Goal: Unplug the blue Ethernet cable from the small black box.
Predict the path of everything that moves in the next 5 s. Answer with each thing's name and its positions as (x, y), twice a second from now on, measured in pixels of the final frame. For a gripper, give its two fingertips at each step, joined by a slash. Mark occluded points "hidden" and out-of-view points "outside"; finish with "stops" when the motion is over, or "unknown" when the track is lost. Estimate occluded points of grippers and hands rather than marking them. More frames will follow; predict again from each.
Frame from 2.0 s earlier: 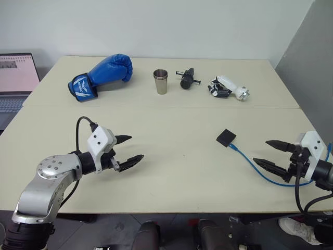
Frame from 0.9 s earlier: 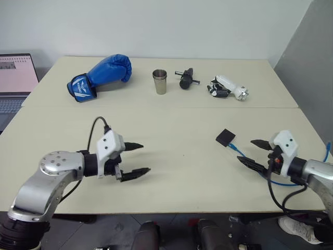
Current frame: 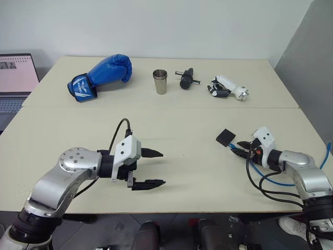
small black box: (226, 138) (224, 132) (190, 126) (167, 121) (163, 123) (163, 125) (163, 129) (163, 133) stops
blue Ethernet cable: (284, 172) (281, 168) (257, 151) (239, 141) (235, 141) (234, 142) (234, 145) (233, 148) stops
left gripper: (163, 155)/(166, 182) (158, 143)/(163, 164) (162, 132)/(167, 144) (164, 125)/(168, 129) (164, 125)/(167, 129) (165, 126)/(167, 131) (165, 130)/(167, 135) (166, 134)/(167, 139) stops
right gripper: (237, 143)/(231, 149) (235, 140)/(232, 143) (204, 128)/(203, 133) (184, 121)/(184, 126) (179, 122)/(180, 128) (178, 124)/(179, 131) (178, 127)/(176, 136) (178, 130)/(173, 140) (177, 132)/(173, 142) stops

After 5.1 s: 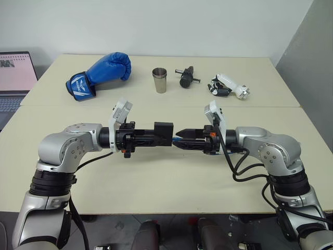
small black box: (163, 134) (164, 134) (164, 134) (164, 134) (166, 134) (166, 134) (166, 134) (166, 134) (162, 135) (155, 134) (152, 129)
blue Ethernet cable: (232, 150) (230, 153) (230, 153) (231, 153) (231, 154) (231, 154) (231, 154) (231, 155) (232, 157) (236, 156) (243, 146)
left gripper: (166, 135)/(168, 141) (167, 135)/(168, 141) (167, 135)/(168, 140) (167, 135)/(168, 141) (169, 135)/(170, 141) (169, 135)/(170, 141) (169, 135)/(170, 141) (169, 135)/(170, 141) (165, 136)/(165, 141) (158, 135)/(159, 140) (155, 129)/(157, 134)
right gripper: (175, 134)/(172, 143) (175, 137)/(173, 141) (175, 136)/(174, 140) (175, 135)/(173, 139) (176, 137)/(174, 142) (177, 138)/(175, 144) (176, 137)/(174, 143) (177, 137)/(175, 142) (181, 138)/(179, 143) (190, 133)/(188, 137) (202, 109)/(200, 112)

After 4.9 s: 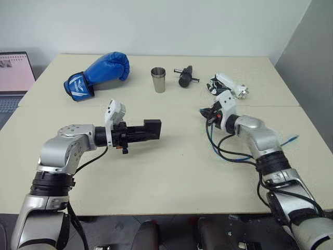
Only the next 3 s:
small black box: (152, 129) (152, 128) (141, 124) (126, 123) stops
left gripper: (155, 130)/(157, 134) (155, 128)/(157, 133) (142, 123)/(145, 128) (126, 121)/(131, 126) (118, 123)/(128, 130) (110, 125)/(124, 134) (107, 126)/(122, 137)
right gripper: (201, 109)/(200, 112) (206, 109)/(201, 112) (200, 115)/(193, 127) (189, 127)/(184, 147) (195, 127)/(190, 146) (202, 126)/(196, 146) (211, 126)/(205, 144)

